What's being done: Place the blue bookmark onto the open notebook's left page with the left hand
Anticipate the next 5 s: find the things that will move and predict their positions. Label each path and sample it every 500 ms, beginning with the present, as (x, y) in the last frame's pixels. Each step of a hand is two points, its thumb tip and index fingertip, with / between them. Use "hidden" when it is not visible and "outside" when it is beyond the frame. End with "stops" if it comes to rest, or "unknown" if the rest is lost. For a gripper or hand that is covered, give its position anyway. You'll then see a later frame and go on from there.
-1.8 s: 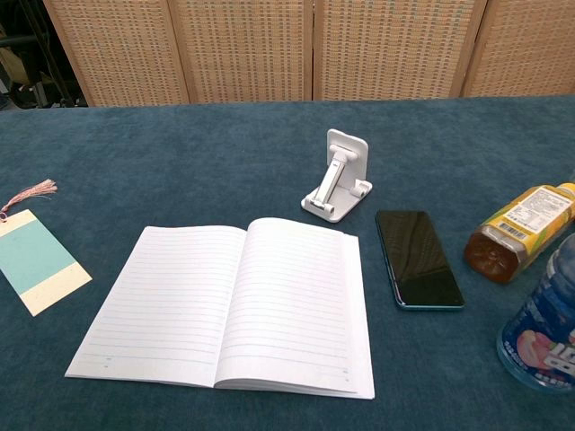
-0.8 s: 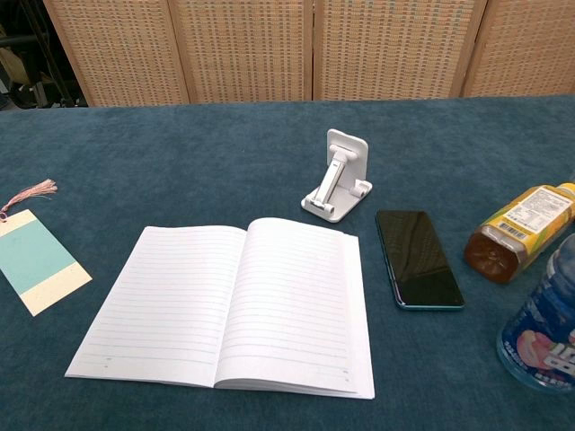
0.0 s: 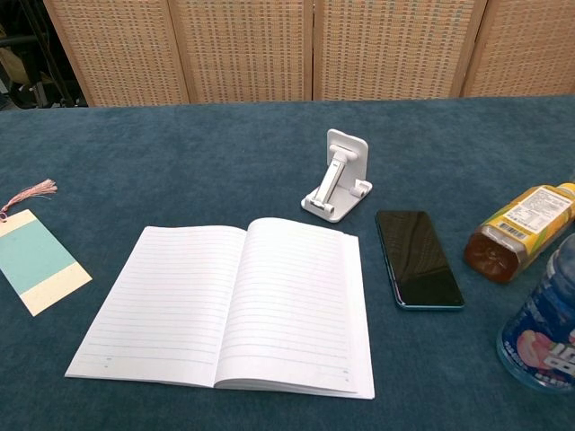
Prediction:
silver and black five-fingered robot hand: outside outside (0, 224)/(22, 157) (0, 248)/(47, 185) (0, 264)/(56, 212) (0, 269)/(60, 228) (0, 273)/(66, 234) (0, 276)/(68, 241) (0, 277)/(69, 244) stops

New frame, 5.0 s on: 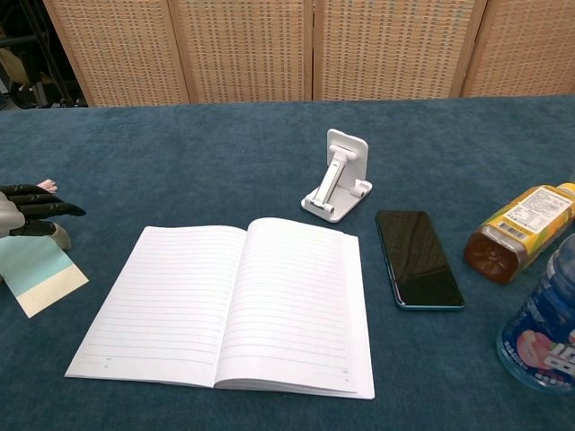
blue and cream bookmark with pink tassel: (28, 260) (27, 240) (67, 226) (109, 218) (149, 238) (162, 259) (174, 279) (178, 285) (184, 289) (188, 296) (190, 300)
silver and black five-fingered robot hand: (2, 279)/(67, 248) (2, 260)/(67, 231) (40, 240)/(105, 214) (80, 227)/(145, 204) (119, 243)/(186, 226) (133, 264)/(200, 253) (146, 284)/(214, 277) (149, 292)/(217, 288) (153, 296)/(222, 294) (154, 296)/(237, 291) (141, 276)/(231, 251)

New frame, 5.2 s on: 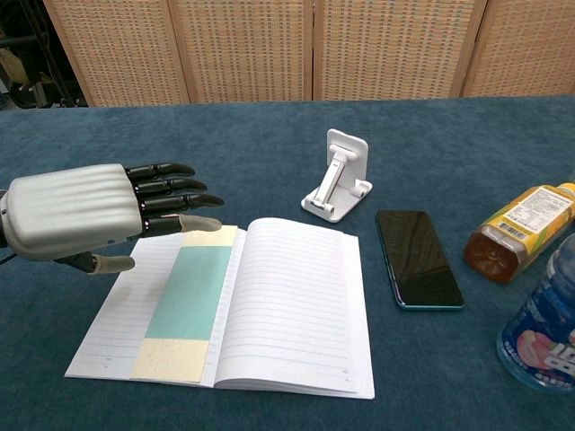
silver and black five-fingered robot hand: (134, 263)/(221, 225) (120, 262)/(199, 225) (118, 260)/(191, 237) (119, 270)/(191, 251) (127, 282)/(198, 263) (132, 289)/(203, 269) (136, 286)/(207, 265) (134, 279)/(205, 256) (132, 265)/(204, 234) (15, 229)/(84, 158) outside

